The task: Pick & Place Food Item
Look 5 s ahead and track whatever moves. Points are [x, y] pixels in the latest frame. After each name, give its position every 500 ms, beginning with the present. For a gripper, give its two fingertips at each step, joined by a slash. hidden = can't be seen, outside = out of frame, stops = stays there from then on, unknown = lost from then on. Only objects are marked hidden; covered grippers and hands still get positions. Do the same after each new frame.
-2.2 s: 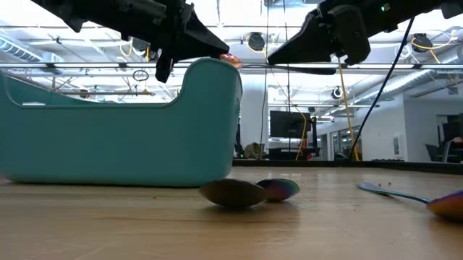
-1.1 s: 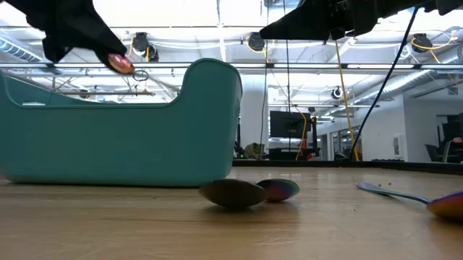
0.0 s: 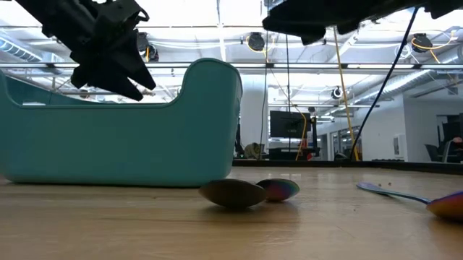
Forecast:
iridescent spoon: [427, 201] [408, 198] [390, 195] [368, 174] [325, 88] [280, 47] [280, 48] [280, 48] [279, 30] [202, 23] [139, 87]
teal plastic bin: [118, 130] [118, 130] [118, 130] [118, 130] [118, 130] [118, 130] [118, 130] [118, 130] [118, 130] [114, 130] [101, 131]
robot's left gripper: [145, 98]/[156, 87] [148, 96]/[163, 78] [151, 94]/[166, 76] [153, 92]/[168, 74] [167, 77]/[180, 54] [216, 33]/outside [235, 43]/[248, 13] [249, 42]/[261, 21] [241, 23]/[242, 23] [152, 6]/[152, 5] [114, 81]/[114, 79]
robot's right gripper: [267, 18]/[263, 25] outside/[386, 167] [405, 210]/[370, 205] [392, 226]/[391, 226] [315, 90]/[315, 90] [269, 44]/[269, 44] [270, 44]/[270, 43] [270, 43]/[270, 43] [270, 33]/[271, 32] outside outside

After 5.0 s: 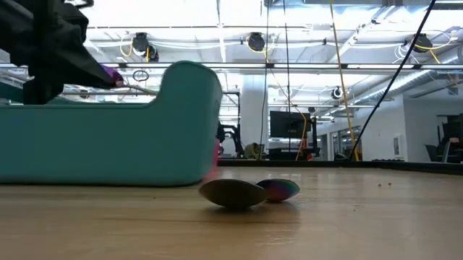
iridescent spoon: [277, 189] [277, 189] [277, 189] [276, 189] [275, 189] [286, 192] [417, 211] [447, 214] [449, 217] [413, 187] [351, 134]
dark metal spoon: [233, 193] [233, 193] [233, 193] [233, 193] [234, 193] [234, 193] [230, 193] [229, 194] [229, 194] [222, 191] [209, 188]
robot's left gripper: [114, 81]/[114, 79] [125, 94]/[130, 83] [130, 64]/[135, 40] [134, 48]/[137, 23] [134, 48]/[137, 23] [134, 48]/[137, 24] [134, 48]/[137, 24] [134, 48]/[137, 24] [135, 46]/[138, 21] [136, 42]/[139, 17] [136, 42]/[138, 16]
robot's right gripper: outside outside outside [293, 134]/[269, 137] [281, 181]/[262, 174] [324, 220]/[305, 217] [434, 223]/[392, 223] [351, 203]/[331, 198] [456, 173]/[388, 170] [366, 232]/[346, 227] [358, 240]/[357, 240]

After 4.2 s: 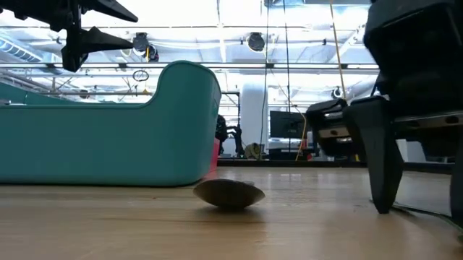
iridescent spoon: [450, 219] [388, 166] [326, 113] [277, 77] [278, 110] [280, 142] [273, 173] [293, 183] [289, 182] [304, 119] [296, 75]
dark metal spoon: [229, 194] [216, 190] [203, 186] [193, 183] stops
robot's left gripper: [136, 43]/[139, 18] [136, 42]/[138, 16] [136, 42]/[138, 16] [147, 44]/[149, 18] [203, 16]/outside [230, 21]/[236, 0] [229, 25]/[235, 7] [230, 23]/[235, 2] [230, 24]/[235, 2] [232, 21]/outside [242, 13]/[244, 5]
robot's right gripper: outside/[390, 209] [353, 238]/[348, 236] [346, 201]/[346, 201] [297, 67]/[297, 67] [278, 54]/[278, 54] [279, 52]/[279, 52] [279, 51]/[279, 51] [294, 160]/[280, 156] [299, 200]/[295, 198] [293, 123]/[293, 123] [271, 17]/[271, 18]

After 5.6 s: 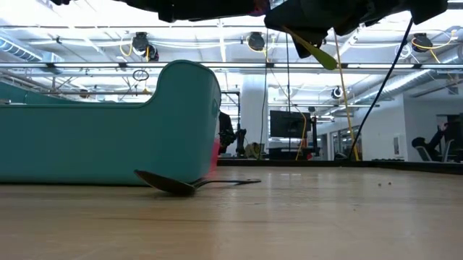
iridescent spoon: [287, 31] [251, 29] [154, 36] [123, 89] hidden hidden hidden hidden hidden hidden hidden
dark metal spoon: [192, 183] [192, 183] [192, 183] [192, 183] [192, 183] [234, 158] [287, 126] [278, 82] [257, 44] [252, 37] [220, 31]
teal plastic bin: [100, 131] [100, 131] [97, 131] [87, 130] stops
robot's left gripper: [254, 7]/[255, 5] outside [126, 14]/[126, 13] [106, 78]/[106, 77] [113, 69]/[112, 56] [123, 35]/outside [126, 26]/outside [173, 8]/outside [218, 16]/outside [219, 21]/outside [223, 20]/outside
robot's right gripper: [267, 18]/[267, 18] [267, 30]/[265, 35] [277, 31]/[269, 45] [249, 91]/[243, 97] [222, 180]/[215, 175] [269, 223]/[267, 221] [300, 176]/[300, 176] [267, 50]/[267, 50] [264, 45]/[264, 44] [261, 40]/[261, 40] [254, 36]/[254, 36]

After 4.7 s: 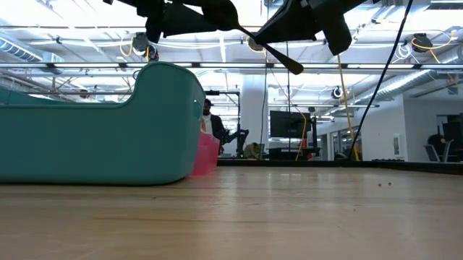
dark metal spoon: [250, 35] [200, 28] [150, 22] [108, 38] [99, 99] hidden hidden hidden hidden hidden hidden
robot's left gripper: [219, 25]/[229, 4] [226, 13]/outside outside [88, 6]/[87, 4] [106, 75]/[105, 59] [124, 21]/outside [125, 20]/outside [125, 20]/outside [103, 12]/outside [98, 17]/outside [107, 50]/[90, 25]
robot's right gripper: [258, 38]/[258, 38] [254, 35]/[254, 35] [259, 30]/[259, 29] outside outside/[257, 3] [190, 36]/[194, 48] [187, 95]/[188, 95] [198, 83]/[198, 83] [262, 1]/[261, 1] [342, 3]/[341, 4] outside

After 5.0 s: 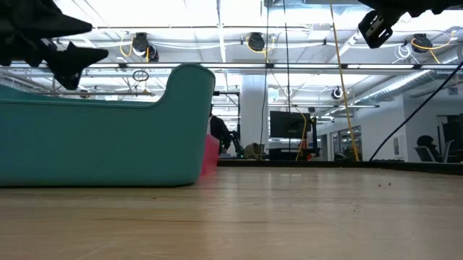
robot's left gripper: [107, 50]/[90, 25] [117, 48]/[100, 27] [117, 41]/[101, 22] [117, 45]/[101, 27] stops
robot's right gripper: outside outside [368, 4]/[368, 4] [377, 10]/[376, 11] [370, 29]/[369, 29] [389, 15]/[389, 16] [388, 29]/[388, 30] [392, 31]/[391, 32] [391, 41]/[390, 42] [392, 50]/[391, 51] [381, 58]/[381, 58]

